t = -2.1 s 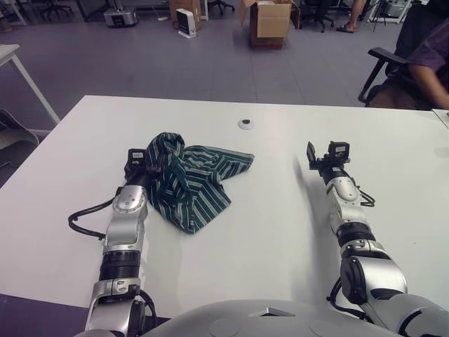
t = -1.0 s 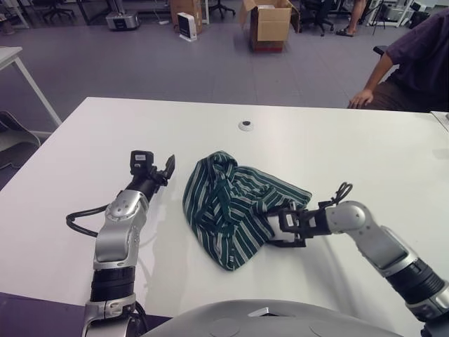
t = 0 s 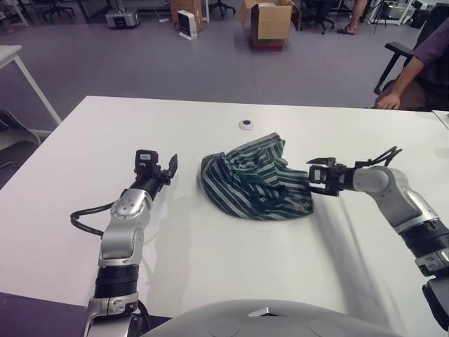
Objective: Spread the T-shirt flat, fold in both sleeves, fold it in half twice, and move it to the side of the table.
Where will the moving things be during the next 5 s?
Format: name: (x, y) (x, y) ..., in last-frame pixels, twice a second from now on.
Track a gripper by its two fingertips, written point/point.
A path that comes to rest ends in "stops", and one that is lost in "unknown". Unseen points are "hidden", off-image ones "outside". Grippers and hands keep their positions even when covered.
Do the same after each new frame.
green striped T-shirt: (255, 180) (255, 180) (254, 179) (255, 178) (255, 178) (242, 157) (237, 108) (241, 109) (247, 156) (256, 207) (260, 226)
left gripper: (149, 153)/(176, 154) (154, 151)/(180, 152) (163, 155)/(188, 158) (213, 155)/(213, 175) (227, 169)/(227, 173) (187, 120)/(188, 124) (147, 48)/(151, 53) (158, 42)/(160, 47) (175, 132)/(174, 142) (189, 245)/(183, 264) (195, 201)/(198, 216)
right gripper: (304, 187)/(307, 162) (293, 207)/(300, 190) (291, 206)/(292, 203) (292, 204)/(293, 201) (292, 207)/(293, 204) (315, 168)/(316, 164) (330, 79)/(333, 74) (331, 77)/(333, 71) (329, 144)/(327, 134) (335, 212)/(329, 194) (327, 232)/(323, 211)

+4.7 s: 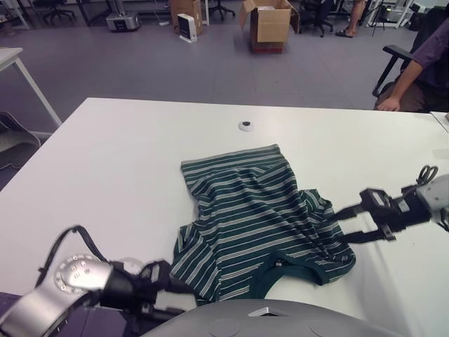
green striped T-shirt: (259, 227) (261, 225) (249, 218) (246, 215) (263, 199) (261, 202) (253, 210) (244, 219) (244, 218) (247, 214) (247, 214)
left gripper: (194, 290)/(187, 312) (195, 141)/(206, 152) (182, 142)/(194, 148) (207, 160)/(217, 174) (221, 209)/(226, 232) (209, 224)/(213, 248) (192, 230)/(196, 252) (175, 235)/(179, 257) (152, 225)/(161, 240) (145, 234)/(157, 241) (163, 234)/(166, 238)
right gripper: (337, 239)/(330, 218) (321, 227)/(318, 206) (292, 181)/(294, 162) (264, 167)/(271, 154) (278, 161)/(285, 148) (303, 175)/(309, 160) (329, 193)/(335, 177) (355, 212)/(360, 195) (313, 208)/(318, 190) (279, 195)/(286, 179) (289, 170)/(300, 156)

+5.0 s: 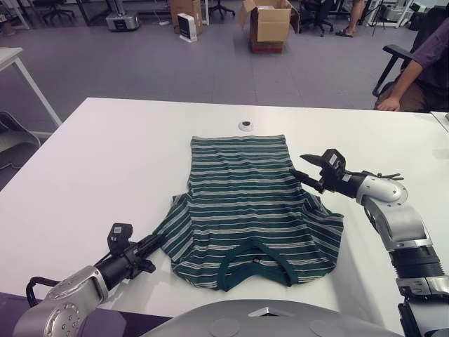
green striped T-shirt: (247, 214) (253, 214) (253, 214) (252, 214) (250, 214) (248, 214) (247, 216) (246, 218) (244, 210) (241, 200) (251, 193)
left gripper: (163, 234)/(166, 238) (191, 210)/(194, 213) (197, 216)/(206, 224) (202, 223)/(214, 237) (200, 235)/(206, 262) (198, 248)/(199, 286) (197, 259)/(196, 290) (197, 270)/(196, 279) (194, 234)/(195, 238) (190, 185)/(194, 190) (188, 152)/(195, 158)
right gripper: (289, 170)/(300, 156) (330, 199)/(342, 192) (326, 203)/(332, 198) (322, 212)/(323, 207) (319, 242)/(318, 226) (317, 272)/(314, 246) (317, 279)/(314, 257) (317, 270)/(316, 263) (304, 230)/(304, 223) (288, 181)/(290, 173) (279, 159)/(282, 148)

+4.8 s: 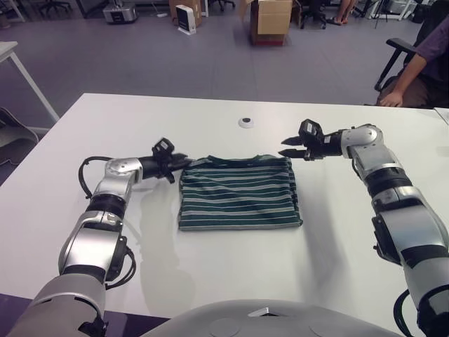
green striped T-shirt: (239, 194) (268, 191) (296, 189) (277, 196) (258, 204) (254, 205) (254, 205) (254, 205) (254, 205) (248, 213) (246, 222)
left gripper: (188, 156)/(193, 161) (188, 146)/(197, 154) (187, 136)/(202, 147) (202, 180)/(208, 197) (217, 224)/(215, 246) (219, 239)/(213, 263) (220, 238)/(215, 257) (220, 246)/(220, 249) (220, 246)/(220, 249) (214, 256)/(213, 260) (205, 216)/(206, 221)
right gripper: (278, 152)/(281, 143) (281, 168)/(283, 156) (284, 184)/(286, 170) (291, 217)/(290, 200) (299, 250)/(293, 231) (297, 254)/(291, 234) (294, 253)/(288, 234) (304, 246)/(300, 227) (302, 257)/(297, 241) (298, 253)/(297, 250) (289, 189)/(289, 185)

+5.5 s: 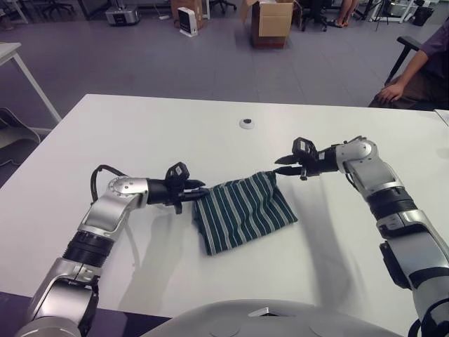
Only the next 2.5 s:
green striped T-shirt: (243, 212) (199, 192) (134, 163) stops
left gripper: (206, 184)/(210, 192) (185, 186)/(197, 198) (119, 157)/(142, 160) (134, 132)/(158, 134) (144, 125)/(164, 126) (148, 126)/(168, 128)
right gripper: (274, 171)/(274, 162) (282, 169)/(288, 159) (301, 154)/(314, 148) (325, 129)/(344, 130) (312, 125)/(325, 127) (311, 126)/(324, 128)

